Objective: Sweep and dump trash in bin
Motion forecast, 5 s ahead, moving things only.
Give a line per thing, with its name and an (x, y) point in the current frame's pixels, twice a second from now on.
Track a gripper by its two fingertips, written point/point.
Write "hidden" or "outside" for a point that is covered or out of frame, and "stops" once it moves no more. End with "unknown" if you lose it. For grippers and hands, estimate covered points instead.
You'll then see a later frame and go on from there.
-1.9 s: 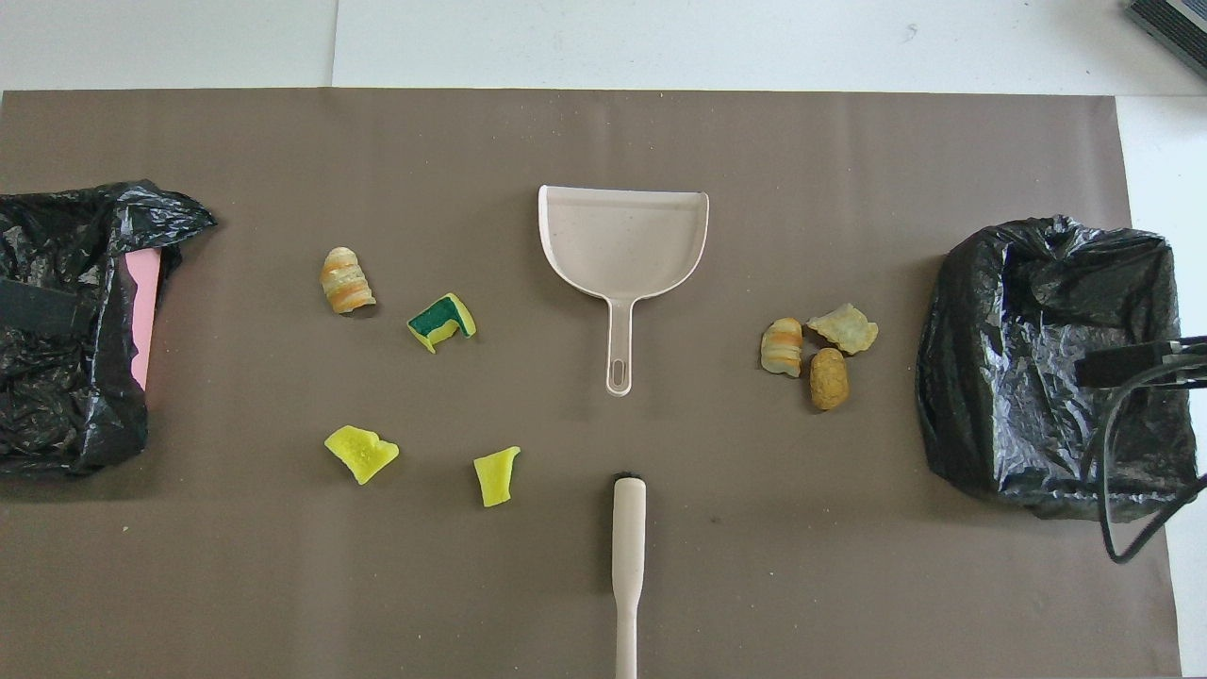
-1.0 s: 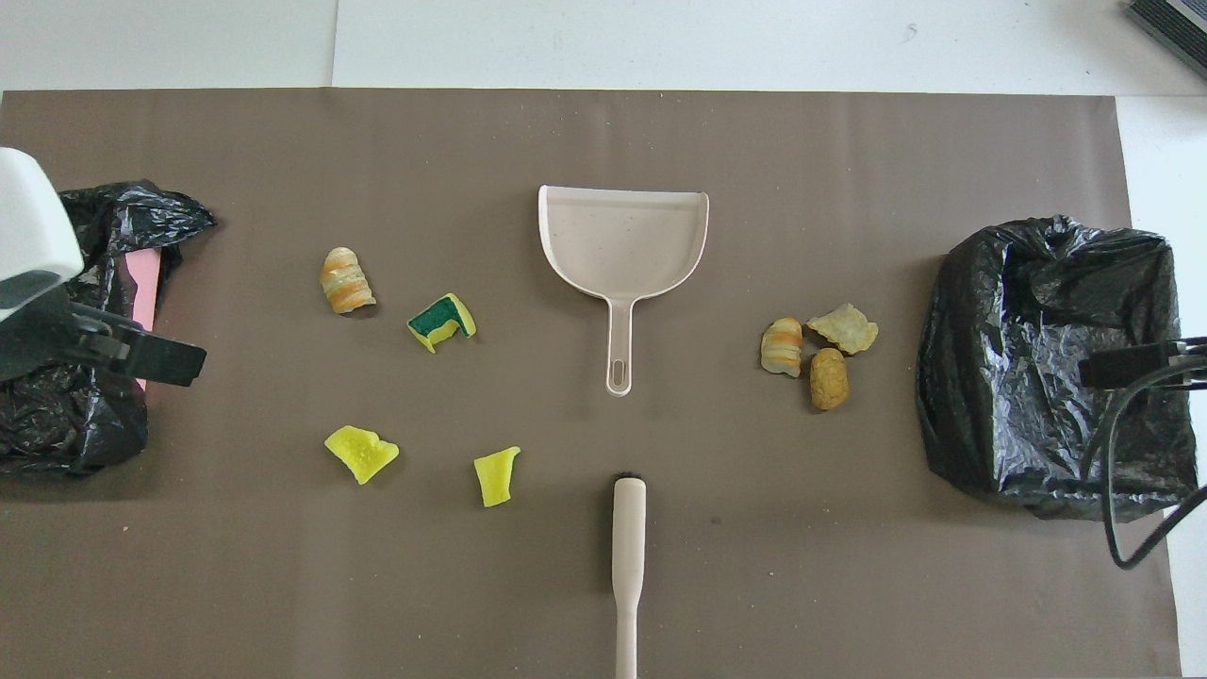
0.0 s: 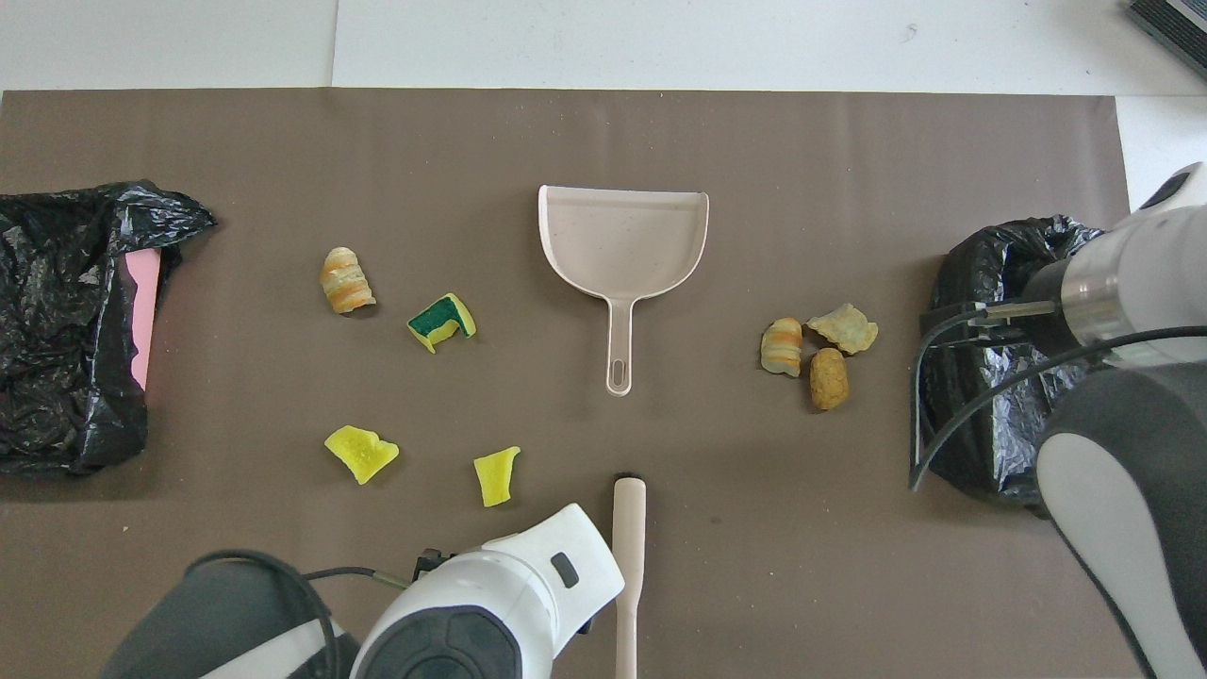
beige dustpan: (622, 260) (622, 260) (622, 260) (622, 260) (622, 260) (622, 260) (622, 260) (623, 262) (632, 291) (628, 334) (626, 340)
beige hand brush: (628, 585) (628, 585) (628, 585) (627, 585) (618, 581) (541, 556) (466, 527) (420, 488) (213, 280) (240, 268) (296, 301)
striped croissant piece: (345, 281) (345, 281) (345, 281) (345, 281) (345, 281) (345, 281) (345, 281) (345, 281) (345, 281) (345, 281) (371, 310)
robot's left gripper: (602, 619)/(515, 602) (653, 636)/(577, 625) (656, 655)/(582, 645) (655, 659)/(594, 650) (630, 654)/(610, 652) (549, 640)/(527, 637) (405, 539)/(382, 534) (249, 425)/(228, 417) (193, 326)/(173, 316) (238, 321)/(222, 309) (298, 364)/(285, 350)
robot's right gripper: (977, 310)/(885, 314) (895, 293)/(811, 294) (849, 308)/(770, 302) (737, 308)/(663, 298) (672, 326)/(602, 318) (650, 329)/(581, 324) (629, 336)/(602, 335) (645, 336)/(622, 340) (720, 353)/(701, 371) (721, 380)/(706, 400) (721, 381)/(709, 402)

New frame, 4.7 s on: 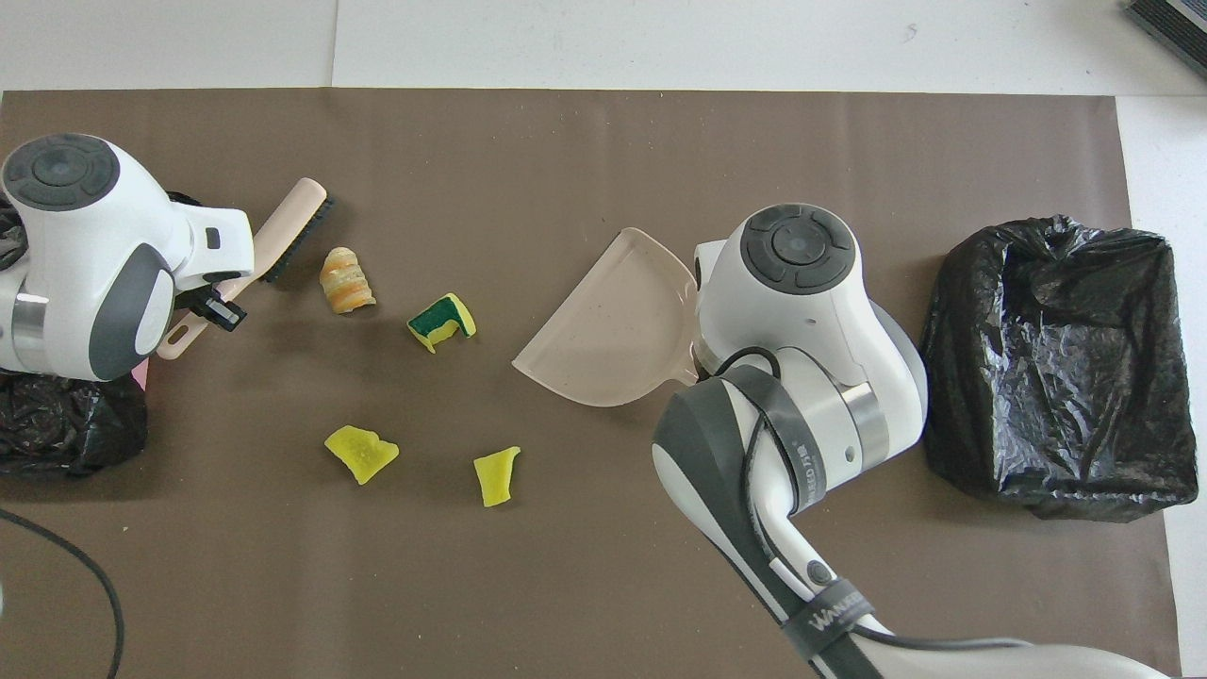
beige dustpan: (628, 334) (625, 344) (629, 372) (642, 382) (644, 384) (643, 385) (643, 385) (638, 387) stops
beige hand brush: (245, 270) (327, 320) (387, 376) (295, 435) (262, 486) (305, 497) (418, 454) (508, 451) (547, 454) (532, 479) (501, 538)
striped croissant piece: (345, 281) (388, 328) (442, 388) (451, 398) (451, 398) (457, 393) (476, 379) (547, 374) (558, 375) (544, 371) (529, 369)
green and yellow sponge piece: (441, 323) (448, 323) (490, 362) (498, 370) (498, 370) (503, 364) (518, 348) (554, 323) (568, 332) stops
larger yellow sponge piece: (360, 453) (360, 453) (360, 453) (360, 453) (360, 453) (388, 445) (453, 425) (546, 422) (574, 419) stops
robot's left gripper: (265, 333)/(250, 321) (320, 391)/(308, 377) (355, 432)/(340, 418) (283, 475)/(261, 469) (269, 563)/(246, 570) (396, 525)/(376, 530) (463, 489)/(444, 489) (529, 506)/(510, 503) (574, 505)/(554, 504) (523, 543)/(501, 548) (505, 614)/(485, 625)
robot's right gripper: (721, 381)/(706, 401) (720, 380)/(708, 402) (737, 381)/(733, 404) (746, 377)/(744, 401) (744, 380)/(742, 404) (744, 381)/(742, 404) (744, 381)/(742, 404) (735, 387)/(733, 410) stops

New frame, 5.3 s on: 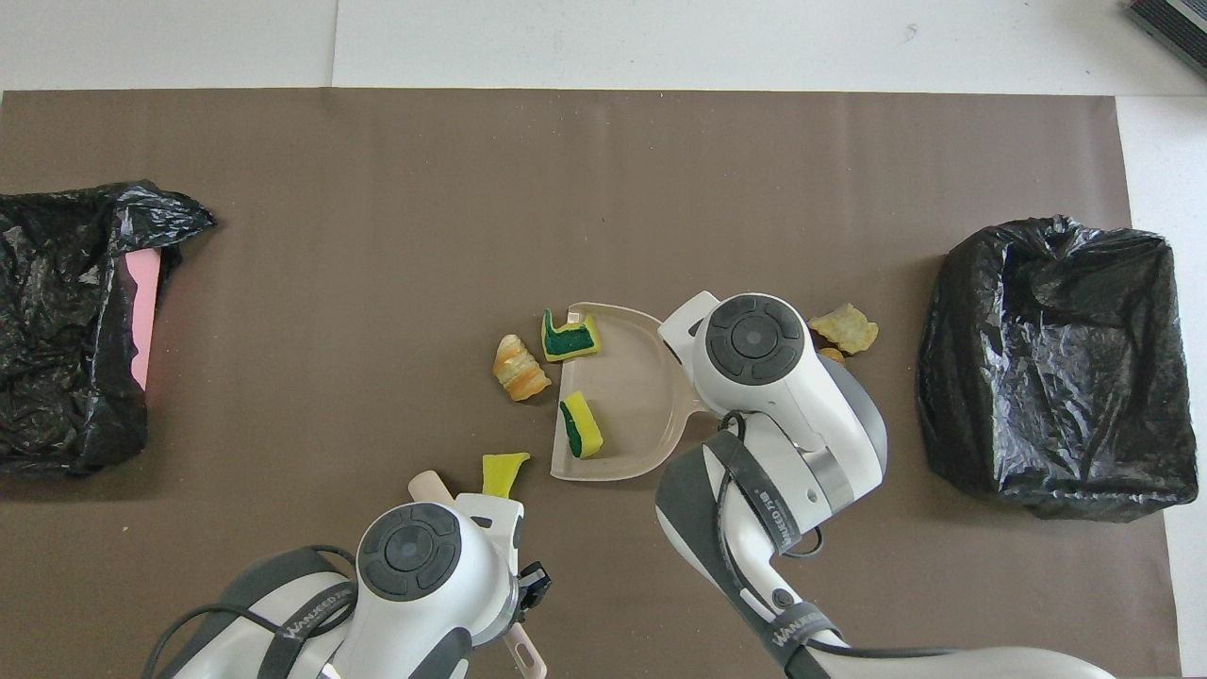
beige dustpan: (630, 392) (630, 392) (630, 392) (630, 392) (630, 392) (630, 392) (630, 392) (692, 358) (795, 309) (993, 319) (1131, 350)
beige hand brush: (481, 577) (525, 504) (557, 487) (571, 493) (552, 470) (537, 423) (540, 451) (535, 513) (550, 597) (580, 629) (580, 622)
striped croissant piece: (519, 368) (528, 357) (540, 347) (549, 341) (555, 345) (593, 365) (612, 377) (671, 340) (774, 288) (965, 297) (1099, 326)
green and yellow sponge piece: (570, 334) (576, 329) (587, 324) (596, 323) (599, 325) (620, 343) (628, 353) (690, 315) (797, 262) (994, 269) (1130, 299)
larger yellow sponge piece: (581, 424) (588, 420) (612, 421) (636, 424) (636, 424) (643, 430) (653, 438) (712, 411) (810, 372) (1007, 387) (1152, 416)
smaller yellow sponge piece: (502, 477) (546, 428) (589, 409) (615, 411) (615, 411) (623, 416) (634, 421) (693, 389) (791, 343) (984, 355) (1127, 383)
robot's left gripper: (521, 609)/(504, 622) (563, 530)/(546, 540) (609, 536)/(589, 538) (548, 512)/(527, 513) (483, 448)/(463, 448) (540, 473)/(521, 467) (551, 495)/(532, 490) (520, 540)/(499, 541) (569, 665)/(547, 668) outside outside
robot's right gripper: (730, 388)/(728, 412) (730, 388)/(728, 412) (730, 388)/(728, 412) (730, 388)/(728, 412) (730, 388)/(728, 412) (730, 388)/(728, 412) (730, 388)/(728, 412) (754, 372)/(751, 395) (925, 326)/(919, 353) (1140, 339)/(1134, 368) outside

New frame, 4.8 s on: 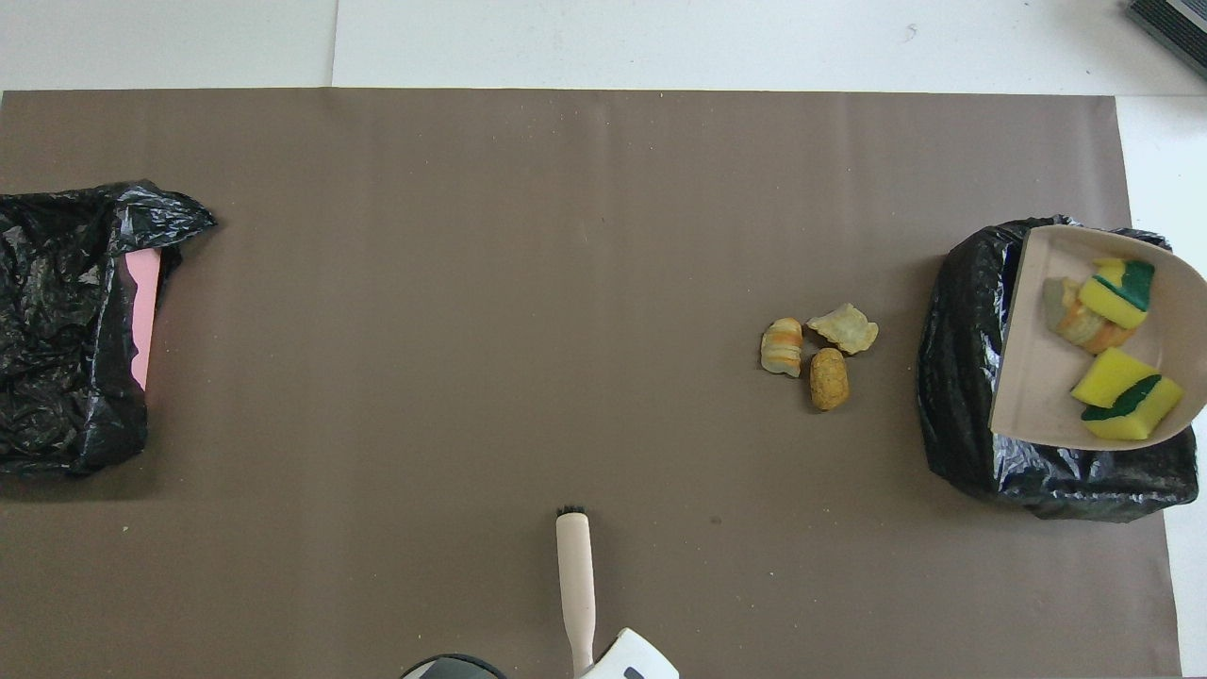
beige dustpan: (1113, 341) (1169, 368) (1158, 374) (1157, 370) (1163, 362) (1174, 363) (1179, 366) (1066, 328) (889, 307) (700, 294) (602, 282)
striped croissant piece: (1083, 317) (1133, 343) (1112, 353) (1073, 373) (1024, 396) (1024, 396) (1024, 396) hidden hidden (1024, 396) (1024, 396)
green and yellow sponge piece: (1116, 292) (1158, 313) (1124, 318) (1089, 330) (1053, 344) (1060, 332) (1060, 332) hidden hidden (1060, 332) (1060, 332)
larger yellow sponge piece: (1133, 409) (1189, 430) (1172, 434) (1159, 431) (1148, 417) (1096, 417) (1099, 415) (1099, 415) hidden (1099, 415) (1099, 415)
smaller yellow sponge piece: (1107, 377) (1167, 396) (1148, 405) (1132, 405) (1119, 398) (1077, 400) (1075, 400) hidden hidden (1075, 400) (1075, 400)
robot's left gripper: outside outside (593, 603)/(517, 606) (460, 427)/(369, 417) (218, 368)/(104, 355) (69, 356)/outside (15, 357)/outside (16, 363)/outside (18, 384)/outside (34, 371)/outside (49, 374)/outside
robot's right gripper: outside outside outside outside outside outside outside outside (1013, 389)/(987, 413) (746, 395)/(718, 404) (610, 370)/(585, 371)

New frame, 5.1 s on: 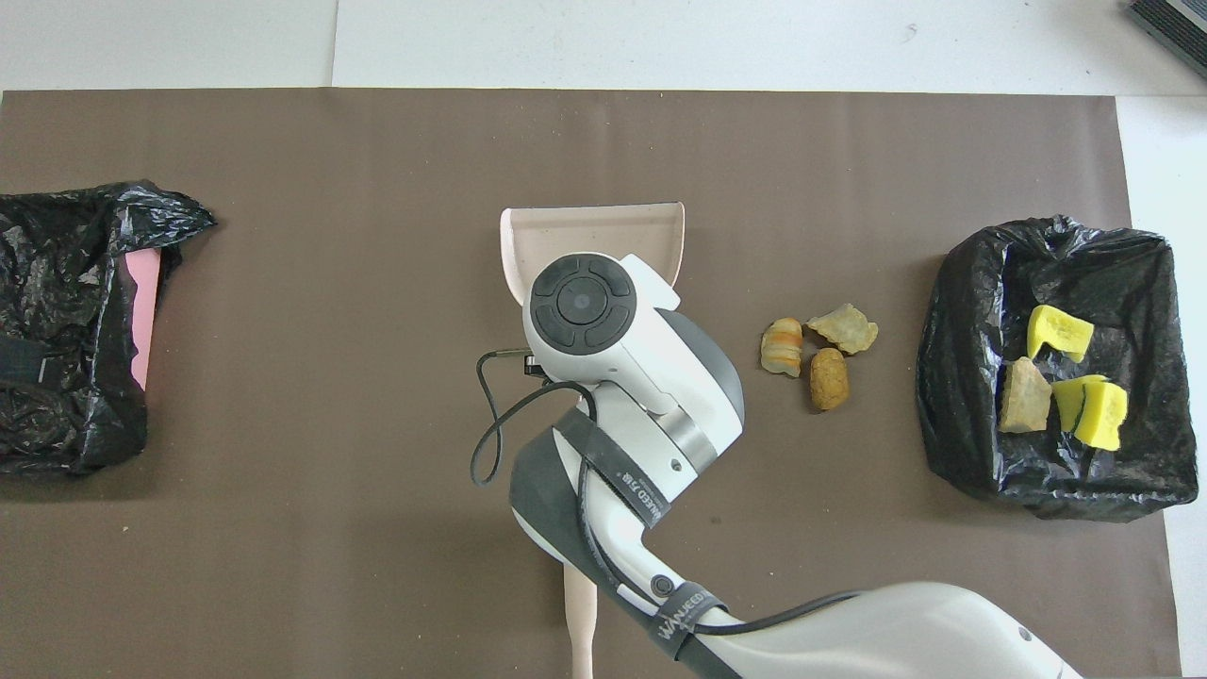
beige dustpan: (592, 281) (582, 282) (583, 288) (583, 289) (583, 289) (583, 289) (583, 289) (580, 288) (569, 285) (559, 309) (564, 340)
beige hand brush: (581, 617) (581, 617) (581, 617) (581, 617) (581, 617) (581, 617) (581, 617) (583, 616) (590, 614) (687, 571) (806, 471)
robot's left gripper: (50, 374)/outside (56, 376)/outside (72, 375)/outside (171, 341)/(56, 325) (408, 324)/(315, 309) (560, 368)/(480, 355) (599, 370)/(528, 362) (599, 367)/(547, 363) (575, 367)/(552, 364) (520, 390)/(498, 377) (493, 399)/(479, 379)
robot's right gripper: (604, 370)/(579, 370) (588, 363)/(564, 361) (599, 365)/(549, 363) (626, 436)/(543, 435) (634, 621)/(550, 628) outside outside outside outside (695, 675)/(672, 674) (839, 565)/(815, 567)

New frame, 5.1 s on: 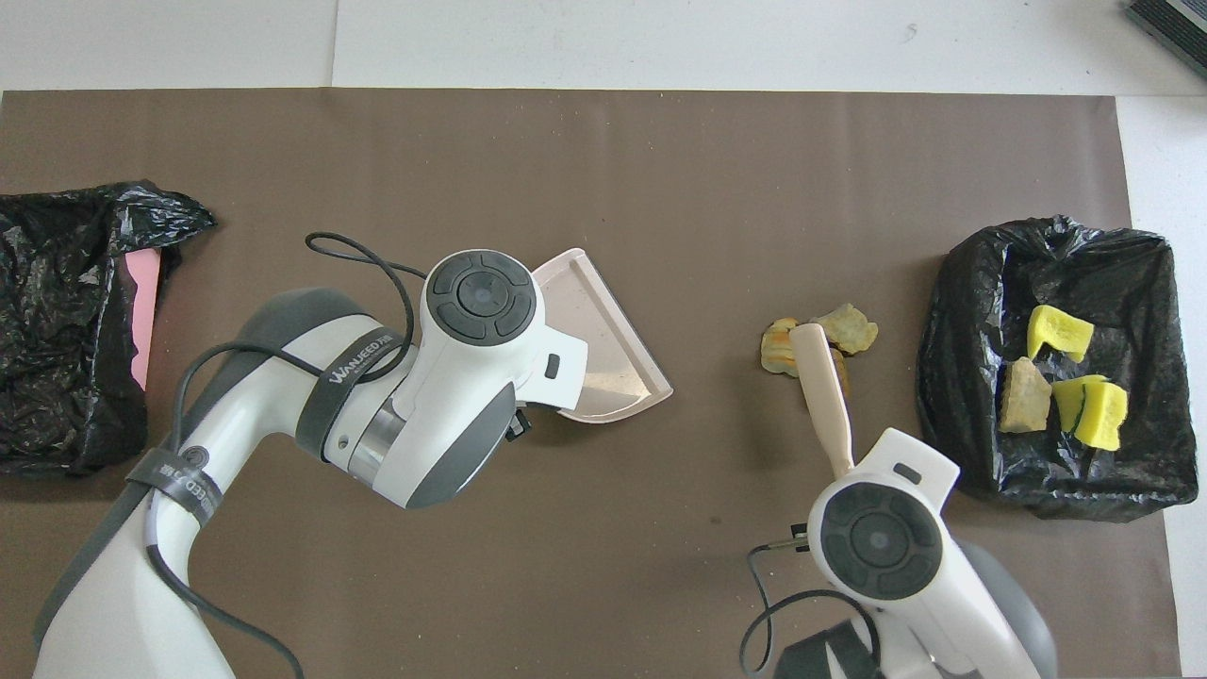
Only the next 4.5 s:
beige dustpan: (566, 347) (579, 368) (590, 396) (598, 424) (600, 434) (599, 435) (597, 441) (598, 456) stops
beige hand brush: (835, 443) (912, 359) (872, 364) (819, 377) (722, 413) (701, 426) (743, 438) (735, 475) (688, 483) (682, 491)
striped croissant piece: (781, 347) (781, 347) (771, 352) (750, 362) (664, 411) (615, 432) (609, 441) (612, 456) (602, 466) (587, 465)
pale yellow food chunk: (845, 328) (845, 328) (820, 332) (782, 340) (678, 379) (626, 392) (617, 403) (622, 418) (604, 423) (587, 419)
golden brown nugget: (828, 379) (828, 379) (819, 385) (799, 395) (712, 435) (689, 450) (695, 443) (684, 448) (651, 451) (635, 448)
robot's left gripper: (495, 403)/(482, 382) (504, 418)/(492, 397) (516, 439)/(505, 417) (514, 471)/(505, 449) (511, 484)/(503, 461) (511, 485)/(502, 462) (509, 485)/(502, 462) (507, 500)/(501, 477) stops
robot's right gripper: (868, 527)/(845, 530) (952, 425)/(930, 431) (930, 411)/(910, 418) (852, 436)/(833, 443) (752, 482)/(734, 488) (694, 514)/(677, 519) (796, 505)/(775, 509) (780, 557)/(760, 562) (710, 577)/(690, 580) (728, 573)/(707, 580)

